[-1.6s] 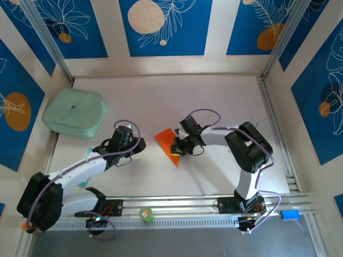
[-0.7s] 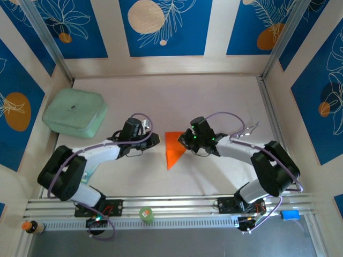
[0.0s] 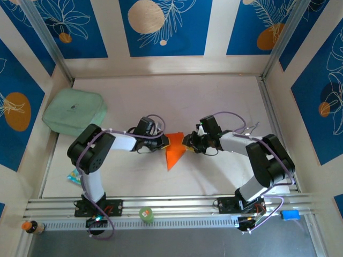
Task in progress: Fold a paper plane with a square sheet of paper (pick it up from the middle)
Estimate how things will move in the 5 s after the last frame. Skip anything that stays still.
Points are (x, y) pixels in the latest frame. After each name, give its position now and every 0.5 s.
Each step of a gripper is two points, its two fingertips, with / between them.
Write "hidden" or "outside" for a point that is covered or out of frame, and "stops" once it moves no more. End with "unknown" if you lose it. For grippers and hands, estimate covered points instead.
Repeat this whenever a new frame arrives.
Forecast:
robot's left gripper: (170, 144)/(170, 144) (169, 144)/(169, 144) (169, 144)/(169, 144) (169, 144)/(169, 144) (168, 144)/(169, 143) (169, 142)/(169, 141) (170, 148)/(170, 148) (170, 148)/(172, 147) (175, 155)/(181, 158) (171, 156)/(177, 161) (170, 157)/(173, 159)
robot's right gripper: (184, 144)/(188, 147) (183, 148)/(187, 151) (178, 140)/(181, 142) (177, 137)/(179, 138) (178, 139)/(178, 139) (183, 147)/(183, 147) (181, 146)/(182, 147) (182, 145)/(182, 145) (184, 141)/(184, 141) stops

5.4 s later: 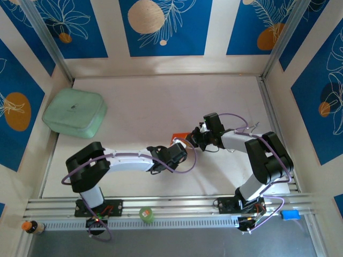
robot's left gripper: (171, 157)/(172, 159) (172, 159)/(173, 160) (174, 160)/(175, 161) (177, 158)/(178, 158) (178, 157)/(178, 157) stops
robot's right gripper: (185, 141)/(185, 141) (186, 141)/(188, 144) (193, 138)/(196, 141) (189, 142)/(192, 144) (184, 147)/(185, 148) (179, 145)/(179, 145) stops

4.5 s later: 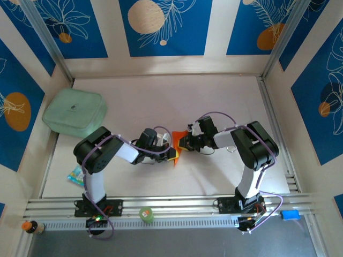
robot's left gripper: (178, 157)/(178, 157) (177, 155)/(177, 155) (176, 154)/(176, 154) (176, 154)/(176, 154) (176, 155)/(176, 155) (176, 157)/(176, 157) (176, 157)/(176, 157) (176, 157)/(176, 157) (176, 158)/(178, 158) (176, 161)/(177, 161) (175, 164)/(175, 164)

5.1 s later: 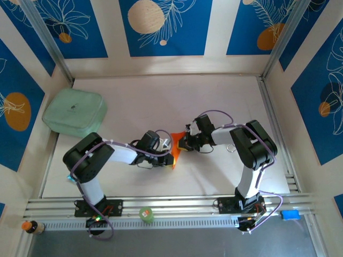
robot's left gripper: (175, 164)/(175, 164) (174, 166)/(174, 166) (174, 167)/(176, 167) (169, 168)/(169, 168) (181, 155)/(181, 155) (180, 159)/(180, 159) (178, 163)/(178, 163) (175, 172)/(175, 172) (175, 161)/(175, 161) (179, 155)/(179, 155) (177, 161)/(177, 161)

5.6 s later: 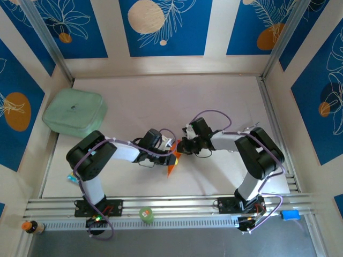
robot's left gripper: (176, 164)/(176, 164) (176, 164)/(176, 164) (176, 164)/(176, 164) (177, 164)/(177, 164) (175, 165)/(175, 165) (178, 161)/(178, 161) (176, 165)/(176, 165) (168, 175)/(168, 175) (171, 165)/(171, 165) (174, 165)/(174, 165) (175, 164)/(175, 164)
robot's right gripper: (177, 151)/(178, 151) (181, 147)/(182, 147) (188, 138)/(189, 138) (184, 139)/(184, 139) (179, 151)/(179, 151) (180, 150)/(180, 150) (180, 151)/(180, 151) (180, 151)/(180, 151) (181, 150)/(181, 150) (180, 149)/(180, 149) (180, 152)/(180, 152)

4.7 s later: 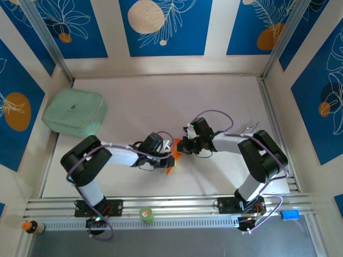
robot's left gripper: (175, 164)/(175, 164) (175, 164)/(175, 164) (176, 163)/(176, 163) (176, 162)/(176, 162) (170, 155)/(173, 155) (164, 157)/(168, 156) (168, 157)/(171, 156) (169, 158)/(172, 157) (171, 159)/(173, 158) (173, 159)/(175, 158) (175, 160)/(176, 159)
robot's right gripper: (177, 150)/(177, 150) (184, 144)/(184, 144) (188, 136)/(189, 137) (183, 148)/(184, 148) (181, 149)/(183, 150) (180, 152)/(181, 152) (180, 154)/(181, 154) (179, 156)/(181, 156) stops

